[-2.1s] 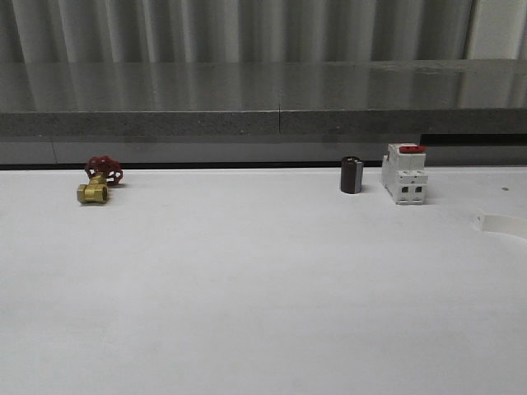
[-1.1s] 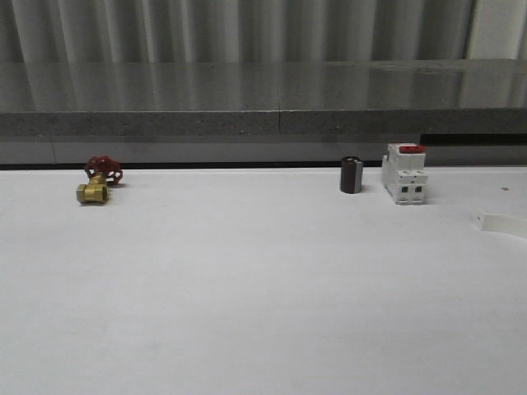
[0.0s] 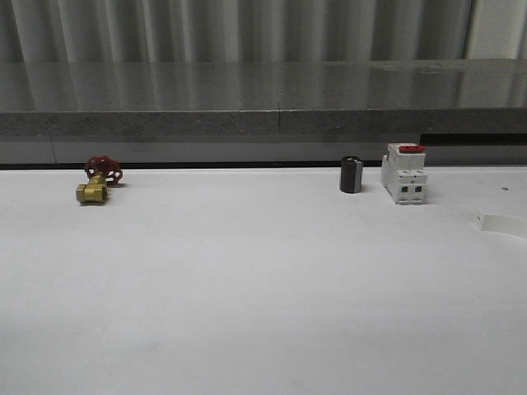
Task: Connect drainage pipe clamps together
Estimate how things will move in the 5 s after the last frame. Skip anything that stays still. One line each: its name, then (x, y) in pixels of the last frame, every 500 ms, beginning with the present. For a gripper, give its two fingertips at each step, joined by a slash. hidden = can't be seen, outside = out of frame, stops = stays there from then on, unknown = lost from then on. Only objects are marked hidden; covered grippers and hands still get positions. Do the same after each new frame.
white half-ring pipe clamp: hidden hidden hidden hidden hidden hidden (74, 155) (179, 181) (204, 229) (204, 244) (203, 256)
robot's left gripper: outside outside outside outside outside outside (50, 166)/(68, 163) (149, 205)/(166, 203) (172, 241)/(189, 239) (171, 252)/(188, 249) (161, 255)/(195, 251)

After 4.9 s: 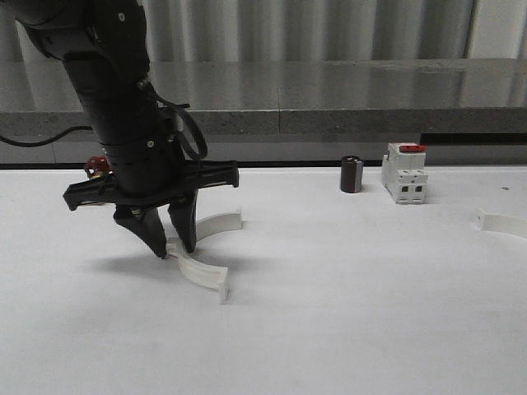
robot's left gripper: (167, 254)/(191, 250) (140, 235)/(194, 232) (3, 76)/(66, 77) outside outside outside stops

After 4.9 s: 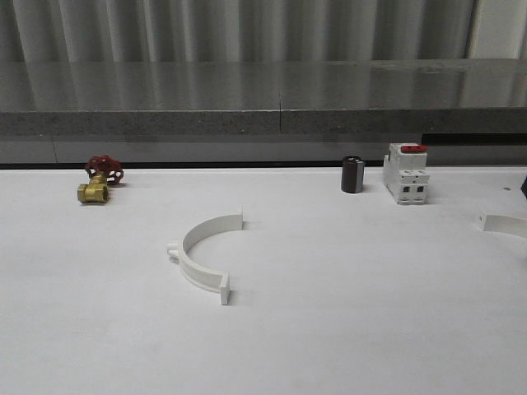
white half-ring pipe clamp: (506, 225) (511, 222) (436, 198) (360, 202) (302, 234) (278, 244) (277, 242) (273, 243) (269, 251) (268, 258) (268, 258)
robot's right gripper: outside outside (468, 210)/(490, 215) (374, 204)/(394, 208) (319, 235)/(338, 238) (297, 246)/(315, 249) (294, 243)/(313, 246) (289, 245)/(308, 248) (288, 251)/(307, 253) (272, 248)/(314, 255) (267, 198)/(313, 204)

